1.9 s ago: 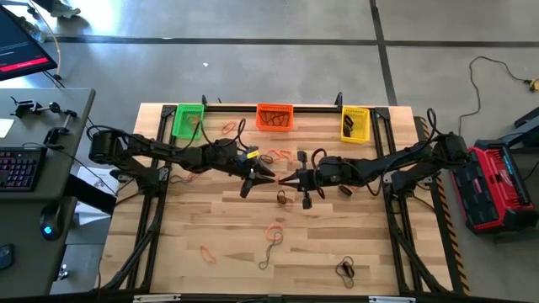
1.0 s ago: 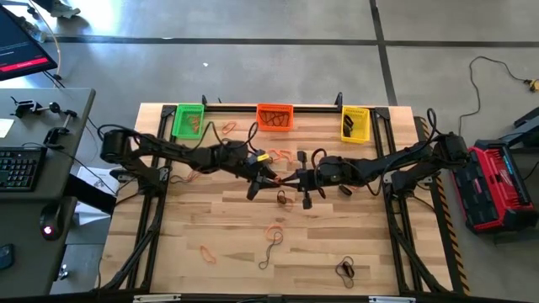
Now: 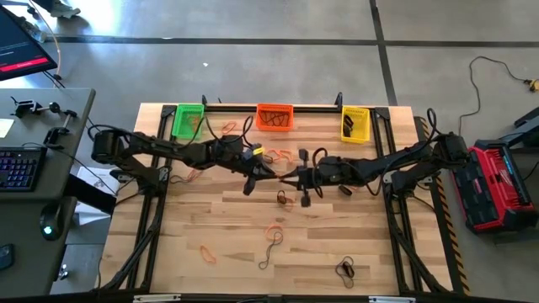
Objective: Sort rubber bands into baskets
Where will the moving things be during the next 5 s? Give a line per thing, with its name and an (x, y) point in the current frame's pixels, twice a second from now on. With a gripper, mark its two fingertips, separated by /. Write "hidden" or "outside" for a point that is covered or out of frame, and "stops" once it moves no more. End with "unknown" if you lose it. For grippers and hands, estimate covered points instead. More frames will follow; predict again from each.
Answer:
orange rubber band: (279, 177) (276, 166) (243, 128) (211, 116) hidden hidden hidden hidden hidden (193, 130) hidden
robot's left gripper: (277, 175)/(277, 175) (273, 166)/(273, 166) (247, 135)/(247, 135) (204, 119)/(204, 119) (189, 121)/(189, 121) (187, 121)/(187, 121) (186, 128)/(186, 128) (186, 127)/(189, 130) (180, 119)/(185, 125) (201, 110)/(205, 115) (221, 137)/(223, 143)
robot's right gripper: (280, 181)/(280, 179) (280, 178)/(281, 167) (284, 169)/(284, 168) stops

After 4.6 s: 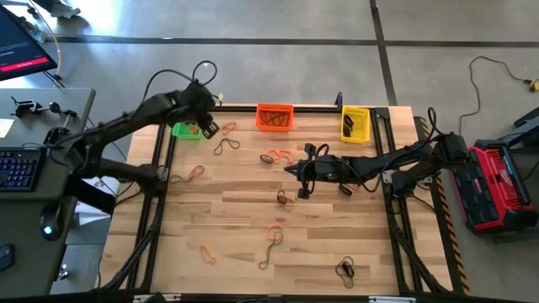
robot's left gripper: (206, 113)/(210, 118) (223, 143)/(225, 149) (221, 171)/(223, 177) (201, 185)/(202, 191) (189, 185)/(191, 189) (184, 179)/(188, 185) (185, 176)/(189, 182) (185, 178)/(188, 182) (184, 184)/(184, 184) (190, 188)/(190, 188) (193, 186)/(193, 187)

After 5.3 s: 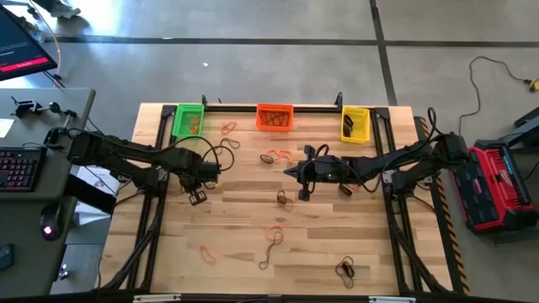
robot's left gripper: (193, 186)/(193, 186) (193, 185)/(194, 187) (194, 190)/(194, 191) (186, 189)/(189, 196) (189, 186)/(192, 192) (190, 186)/(192, 193) (191, 193)/(192, 200) (190, 195)/(191, 202) (195, 197)/(196, 203) stops

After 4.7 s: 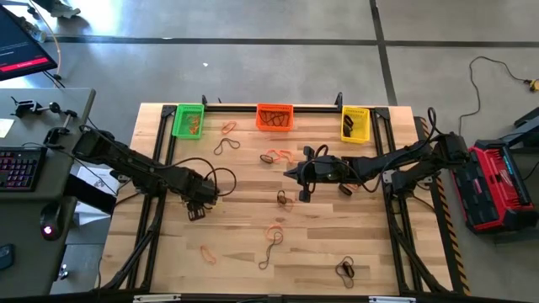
thin black rubber band: (195, 196) (195, 196) (195, 196) (195, 196) (195, 196) (199, 196) (209, 196) (219, 196) (231, 196) (236, 196) (237, 196)
robot's left gripper: (196, 196)/(198, 203) (194, 197)/(195, 203) (204, 197)/(204, 197) (205, 194)/(205, 195) (198, 192)/(201, 196) (200, 194)/(201, 195) (205, 194)/(205, 194) (223, 199)/(223, 199) (237, 202)/(237, 202) (240, 202)/(240, 202) (241, 202)/(241, 202)
robot's right gripper: (284, 174)/(284, 174) (284, 174)/(284, 174) (284, 174)/(284, 174) (284, 177)/(284, 177) (284, 177)/(284, 177) (284, 177)/(284, 177) (284, 177)/(284, 177) (271, 188)/(271, 183) (258, 194)/(258, 186) (251, 197)/(250, 190) (252, 193)/(252, 192)

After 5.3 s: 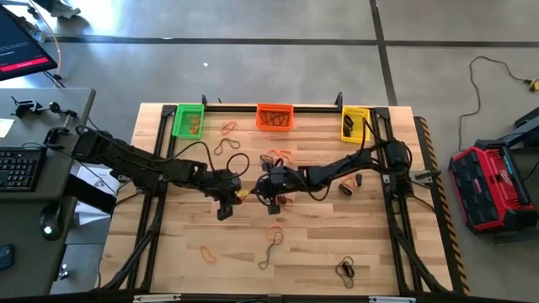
orange rubber band: (243, 195) (244, 194) (248, 183) stops
thin black rubber band: (237, 196) (239, 194) (244, 180) hidden hidden hidden hidden hidden (275, 118) stops
robot's left gripper: (241, 202)/(241, 203) (241, 195)/(241, 201) (247, 194)/(248, 198) (245, 198)/(245, 203) (245, 199)/(245, 202) (242, 196)/(242, 196) (242, 196)/(242, 196) (242, 195)/(242, 195) (242, 195)/(242, 195) (242, 195)/(242, 195) (244, 187)/(244, 187)
robot's right gripper: (252, 192)/(252, 192) (250, 188)/(250, 188) (247, 173)/(247, 173) (243, 165)/(243, 165) (246, 146)/(246, 146) (256, 119)/(256, 119) (271, 99)/(271, 99) (278, 102)/(278, 102) (279, 116)/(279, 116) (283, 112)/(283, 112) (285, 110)/(285, 110)

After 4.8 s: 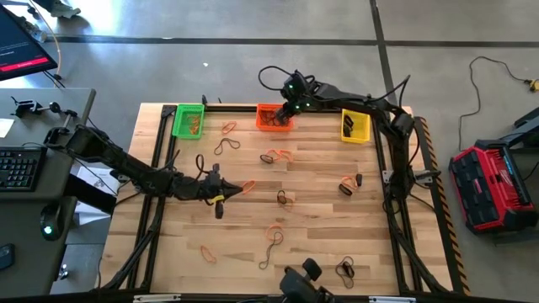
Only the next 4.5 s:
robot's right gripper: (283, 111)/(283, 111) (277, 113)/(277, 113) (276, 120)/(278, 118) (271, 116)/(274, 113) (261, 120)/(261, 119) (252, 124)/(252, 124) (257, 140)/(257, 140) (279, 163)/(279, 163) (303, 207)/(303, 207) (334, 251)/(334, 251)

